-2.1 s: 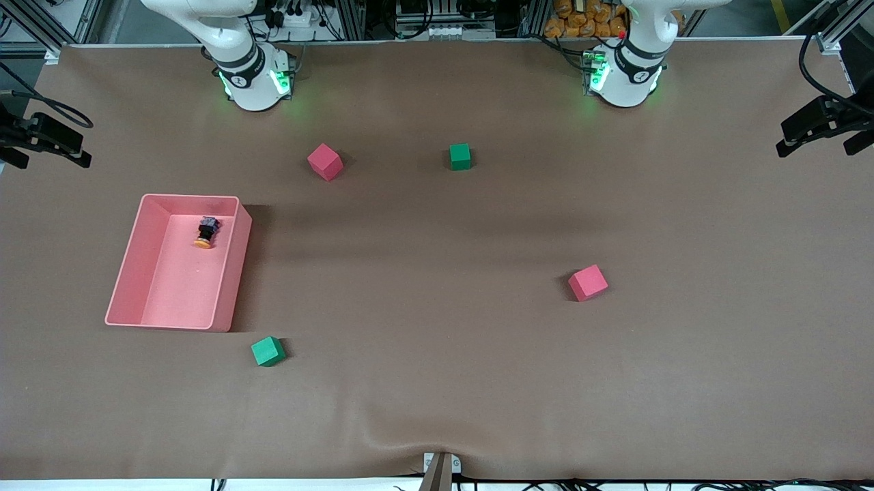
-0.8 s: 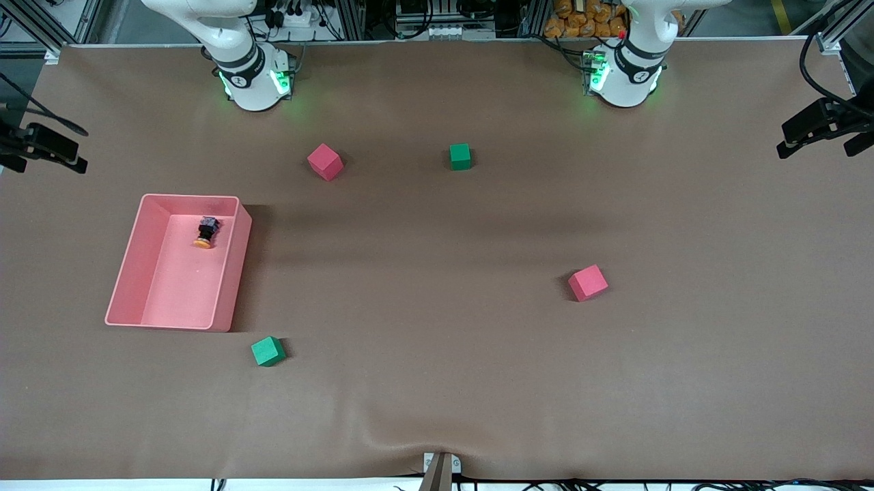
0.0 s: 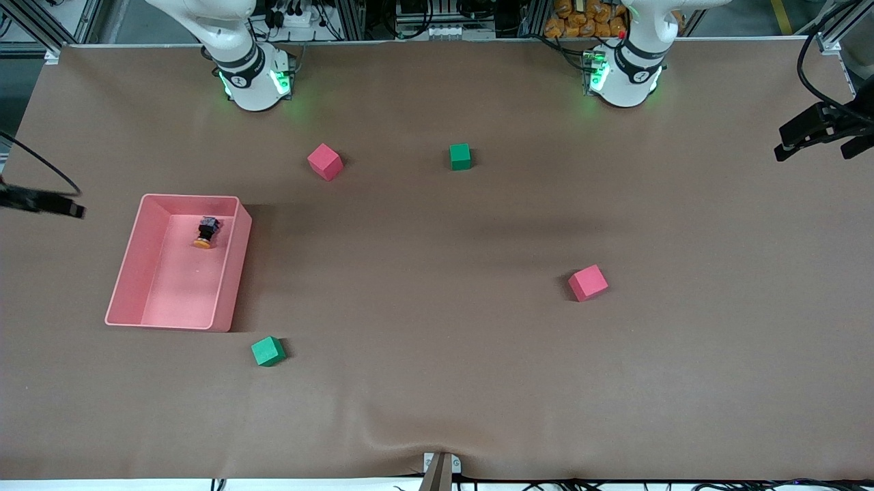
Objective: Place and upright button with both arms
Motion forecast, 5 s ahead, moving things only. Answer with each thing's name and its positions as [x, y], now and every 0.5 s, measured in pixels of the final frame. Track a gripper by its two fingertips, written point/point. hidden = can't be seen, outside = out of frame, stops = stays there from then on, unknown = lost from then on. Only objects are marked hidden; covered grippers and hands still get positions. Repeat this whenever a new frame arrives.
black push button with orange cap: [206, 232] [206, 232] [206, 232] [206, 232] [206, 232] [207, 233] [209, 234] [209, 235] [204, 246] [229, 258] hidden
robot's right gripper: [38, 207]/[83, 214] [117, 237]/[157, 241] [166, 224]/[200, 226] [178, 224]/[211, 227] [191, 224]/[223, 226] [196, 221]/[227, 223] [205, 223]/[224, 224] [208, 223]/[222, 224] [196, 232]/[211, 232] [241, 251]/[259, 246] [363, 257]/[381, 258]

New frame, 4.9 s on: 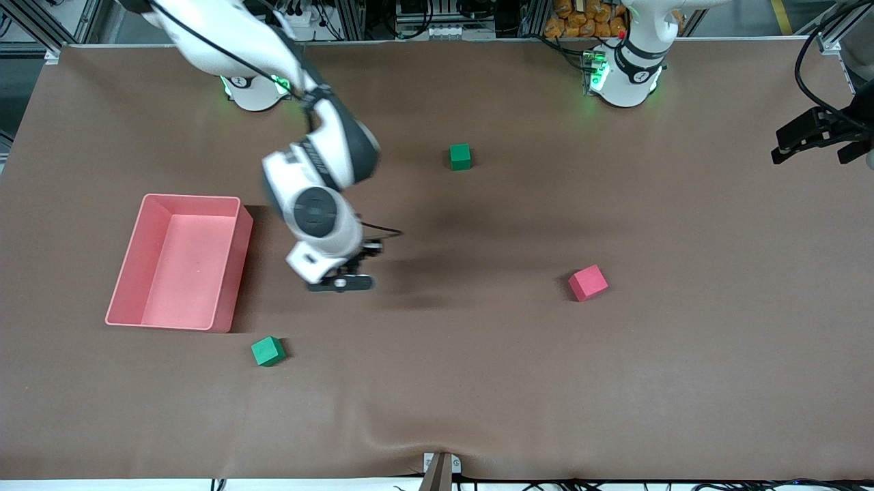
robot's left gripper: [777, 159]/[838, 158] [776, 159]/[837, 158] [773, 161]/[834, 161] [770, 163]/[831, 163] [723, 173]/[778, 181] [622, 190]/[668, 206] [539, 200]/[579, 222] [493, 237]/[529, 259] [454, 244]/[486, 266] [445, 254]/[476, 275] [446, 260]/[475, 281]
robot's right gripper: [346, 256]/[363, 255] [432, 263]/[449, 266] [457, 262]/[476, 264] [388, 293]/[428, 296] [297, 275]/[341, 272] [188, 256]/[233, 259] [155, 251]/[196, 252] [154, 257]/[196, 254] [140, 255]/[181, 250] [148, 256]/[189, 250] [149, 256]/[191, 250]

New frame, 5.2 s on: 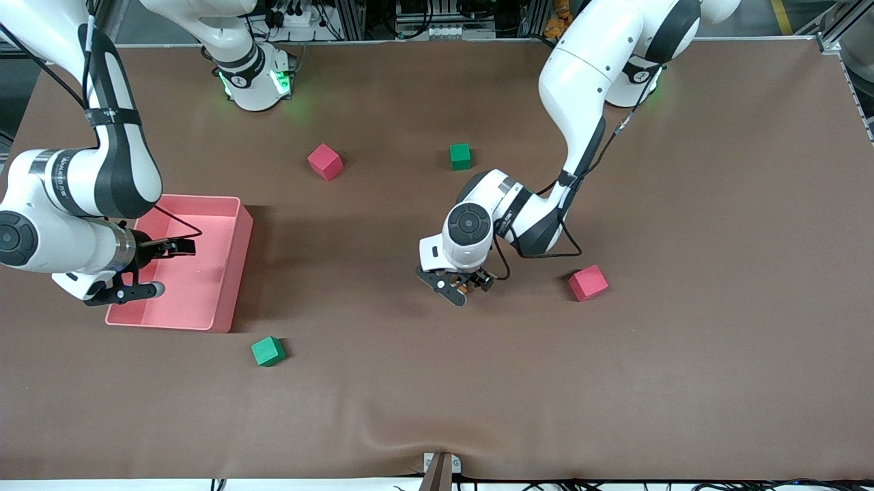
black push button with orange cap: [464, 276] [464, 276] [464, 276] [464, 276] [462, 276] [460, 276] [458, 278] [451, 277] [445, 271] [441, 257] [440, 245]
robot's left gripper: [447, 262]/[476, 283] [446, 265]/[474, 286] [447, 266]/[473, 286] [449, 268]/[473, 287] [450, 269]/[472, 286] [453, 272]/[465, 282] [448, 280]/[461, 289] [445, 284]/[461, 288] [434, 276]/[450, 273] [431, 258]/[447, 251] [439, 252]/[453, 242]
robot's right gripper: [149, 257]/[190, 250] [149, 253]/[190, 247] [144, 233]/[187, 227] [142, 231]/[185, 225] [98, 205]/[146, 200] [54, 185]/[109, 181] [57, 181]/[110, 176] [56, 182]/[110, 178] [55, 186]/[107, 182] [50, 181]/[103, 177] [42, 178]/[96, 175]

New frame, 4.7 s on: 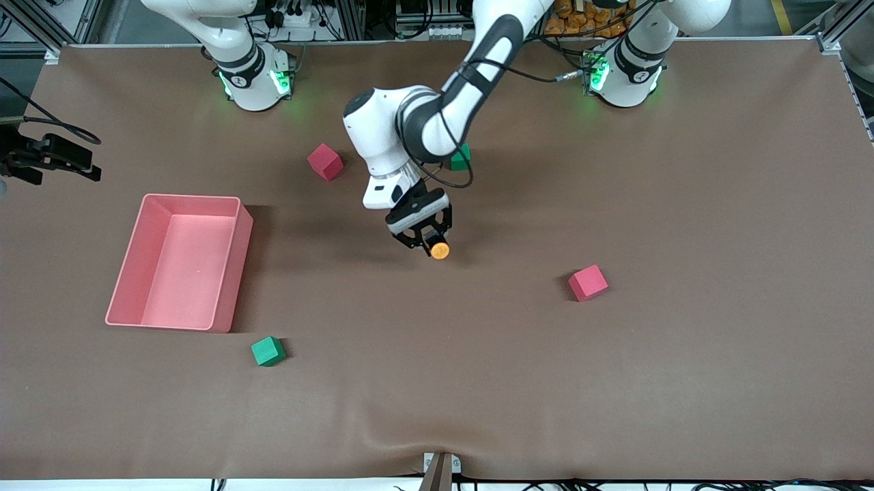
black push button with orange cap: [437, 248] [444, 241] [451, 237] stops
robot's left gripper: [430, 254]/[445, 246] [440, 244]/[453, 235] [448, 246]/[460, 237] [453, 251]/[465, 242] [453, 251]/[465, 242] [452, 251]/[465, 241] [441, 252]/[468, 232] [429, 237]/[459, 215] [422, 224]/[451, 205] [437, 227]/[473, 215] [516, 253]/[568, 246]
robot's right gripper: [43, 179]/[97, 176] [39, 180]/[93, 178] [37, 190]/[90, 194] [45, 187]/[97, 192] [52, 184]/[104, 185] stops

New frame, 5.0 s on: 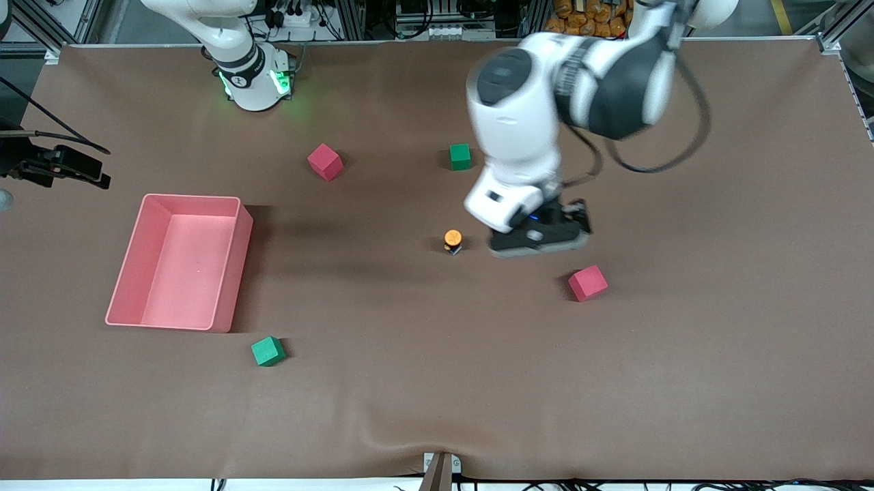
robot's left gripper: [515, 252]/[567, 245] [590, 268]/[647, 264] [627, 273]/[685, 272] [656, 278]/[713, 274] [668, 270]/[723, 267] [727, 225]/[784, 219] [747, 196]/[803, 193] [750, 134]/[811, 132] [746, 135]/[804, 132] [745, 152]/[803, 149] [754, 160]/[812, 156]

